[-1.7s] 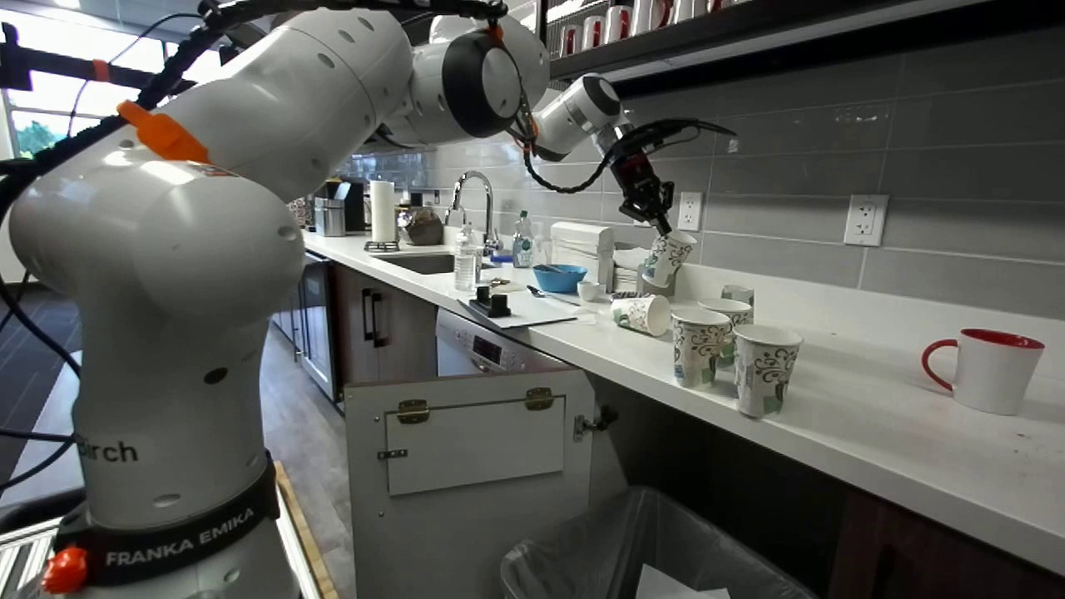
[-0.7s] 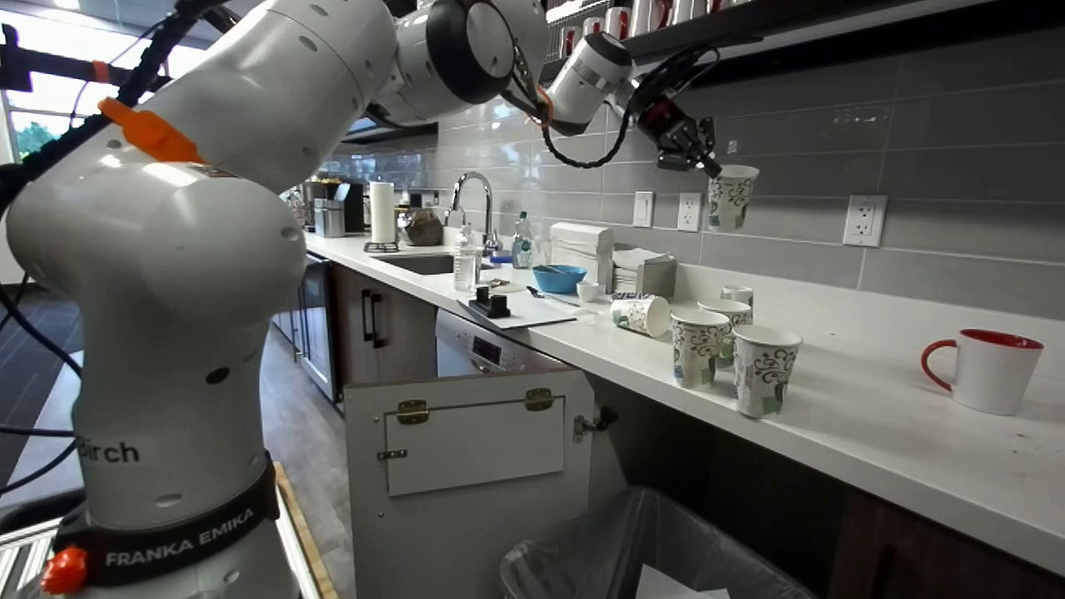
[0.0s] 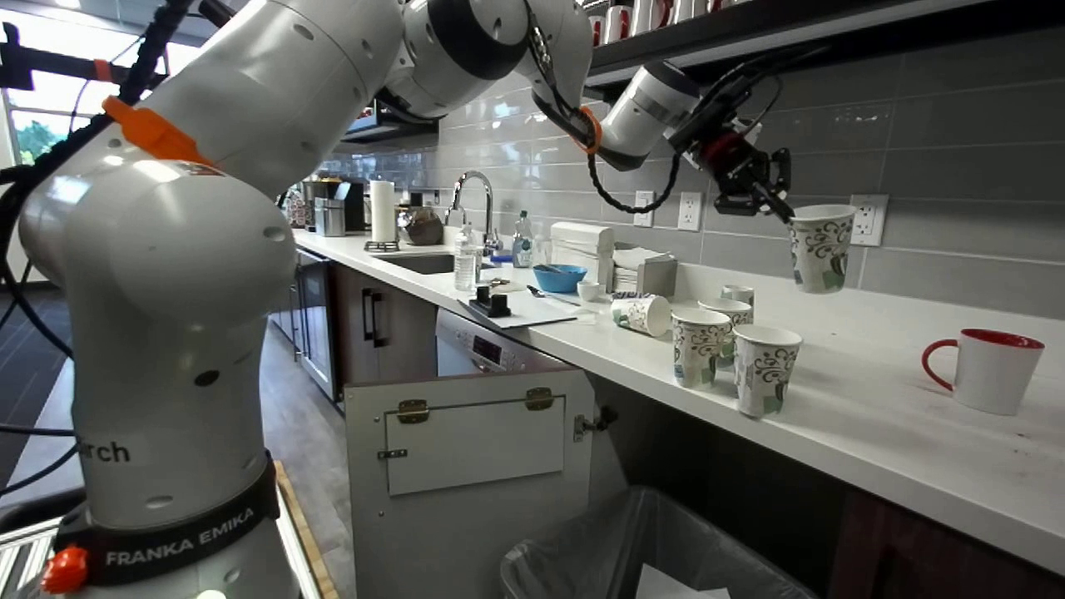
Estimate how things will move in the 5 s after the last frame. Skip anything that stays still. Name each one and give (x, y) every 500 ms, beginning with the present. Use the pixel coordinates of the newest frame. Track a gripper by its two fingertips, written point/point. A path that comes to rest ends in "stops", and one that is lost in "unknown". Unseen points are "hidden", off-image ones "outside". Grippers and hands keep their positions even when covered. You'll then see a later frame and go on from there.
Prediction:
patterned paper cup: (820, 248) (834, 281) (847, 314) (847, 322) (846, 331) (844, 344) (842, 357) stops
gripper: (793, 214)/(790, 216) (805, 267)/(802, 268) (817, 278)/(814, 279) (819, 291)/(816, 292) (820, 293)/(818, 294) (821, 300)/(817, 303) (836, 286)/(799, 305) (808, 207)/(758, 238) (728, 209)/(682, 225) (691, 251)/(648, 251) (673, 292)/(635, 277)

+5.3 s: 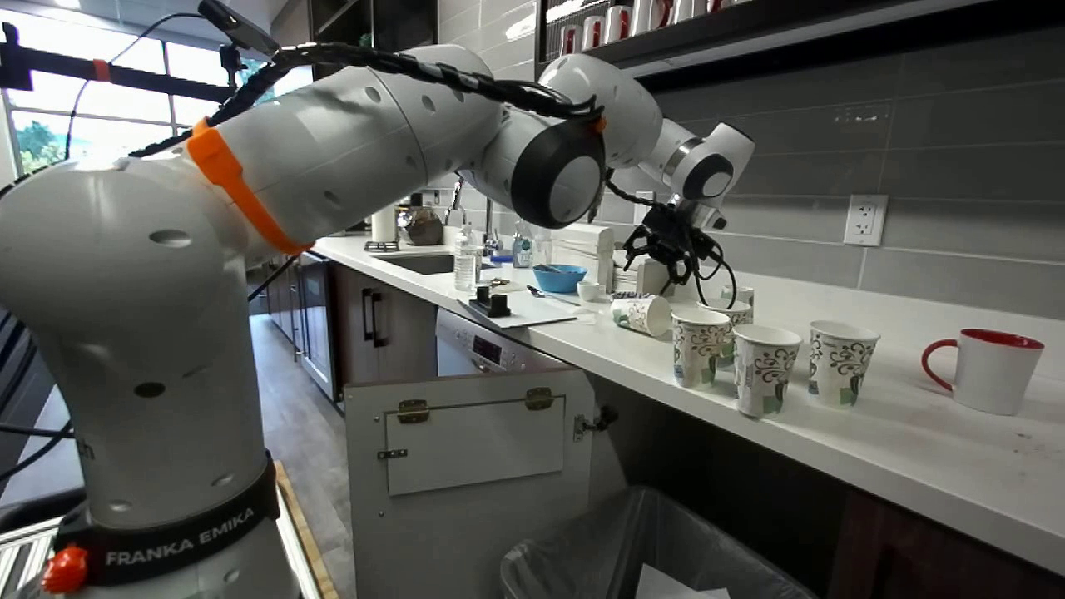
patterned paper cup: (642, 314) (642, 314) (642, 314) (642, 314) (641, 314) (636, 313) (638, 309) (644, 302) (653, 293) (672, 285) (699, 288)
gripper: (661, 293)/(628, 273) (662, 289)/(630, 268) (669, 295)/(635, 275) (670, 298)/(636, 279) (671, 301)/(637, 282) (658, 301)/(640, 291) (654, 292)/(652, 291) (658, 280)/(656, 279) (662, 266)/(660, 266) (678, 251)/(677, 251) (693, 254)/(692, 255)

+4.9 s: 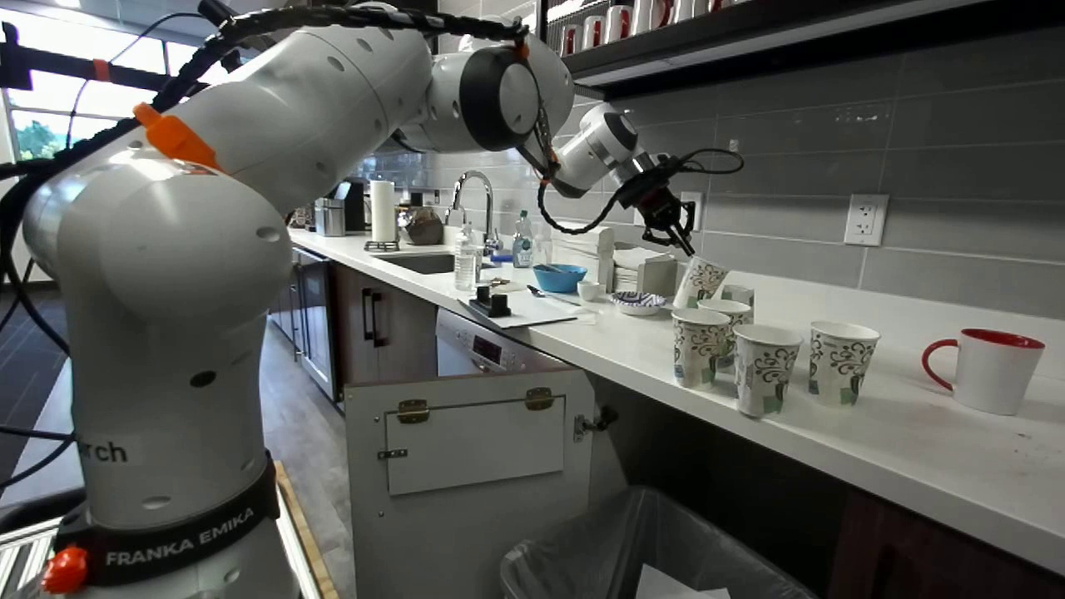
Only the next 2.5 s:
patterned paper cup: (699, 286) (701, 299) (707, 314) (706, 318) stops
gripper: (693, 252)/(692, 253) (691, 265)/(690, 266) (693, 282)/(691, 283) (694, 281)/(687, 288) (690, 253)/(663, 276) (686, 229)/(646, 246)

